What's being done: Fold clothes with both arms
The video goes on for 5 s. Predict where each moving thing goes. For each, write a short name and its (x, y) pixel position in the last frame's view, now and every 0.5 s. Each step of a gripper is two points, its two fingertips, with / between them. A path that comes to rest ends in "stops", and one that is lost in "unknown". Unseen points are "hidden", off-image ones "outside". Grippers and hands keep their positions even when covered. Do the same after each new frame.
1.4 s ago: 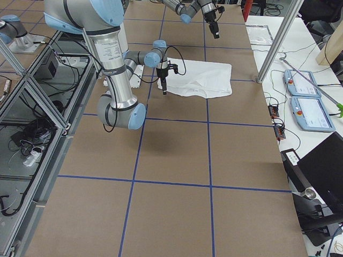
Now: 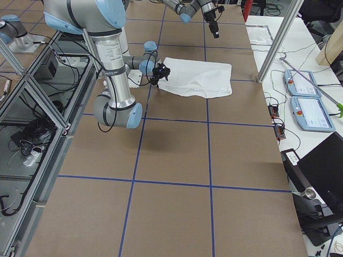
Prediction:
white cloth garment: (196, 78) (196, 78) (196, 78) (197, 78) (197, 78) (197, 78) (197, 78) (197, 78) (189, 75) (182, 71) (183, 72)
robot's left gripper: (216, 38)/(218, 38) (216, 38)/(218, 38) (214, 39)/(216, 39) (196, 52)/(198, 53) (173, 57)/(176, 58) (167, 59)/(169, 60) (165, 61)/(166, 62) (164, 61)/(164, 61) (159, 55)/(159, 55) (153, 40)/(154, 40) (166, 37)/(166, 37)
robot's right gripper: (167, 81)/(158, 87) (164, 84)/(161, 86) (163, 82)/(163, 83) (163, 81)/(162, 82) (163, 82)/(162, 82) (163, 81)/(162, 82) (163, 81)/(162, 82) (163, 81)/(162, 81) (160, 79)/(159, 79) (157, 66)/(156, 67) (172, 62)/(171, 63)

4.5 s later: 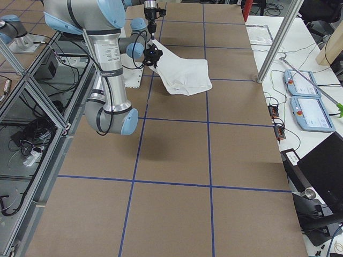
white cloth garment: (182, 71) (183, 72) (185, 74) (186, 75) stops
robot's left gripper: (153, 41)/(153, 41) (165, 37)/(165, 37) (183, 42)/(183, 42) (205, 46)/(206, 47) (215, 38)/(216, 40) (219, 23)/(219, 25) (224, 0)/(223, 3) outside outside outside outside
robot's right gripper: (156, 67)/(156, 68) (171, 62)/(170, 62) (191, 66)/(191, 66) (216, 71)/(211, 77) (228, 81)/(222, 90) (239, 101)/(235, 113) (248, 122)/(248, 138) (249, 136)/(253, 154) (253, 146)/(257, 165) (259, 150)/(263, 170) (262, 149)/(267, 169)

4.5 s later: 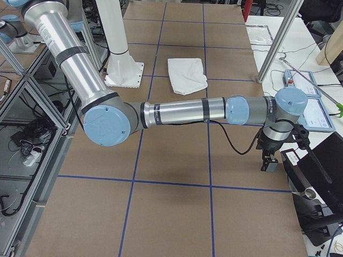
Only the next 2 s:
robot's right gripper: (258, 150)/(263, 170) (262, 149)/(267, 169) (262, 146)/(267, 166) (254, 146)/(257, 167) (247, 149)/(250, 170)

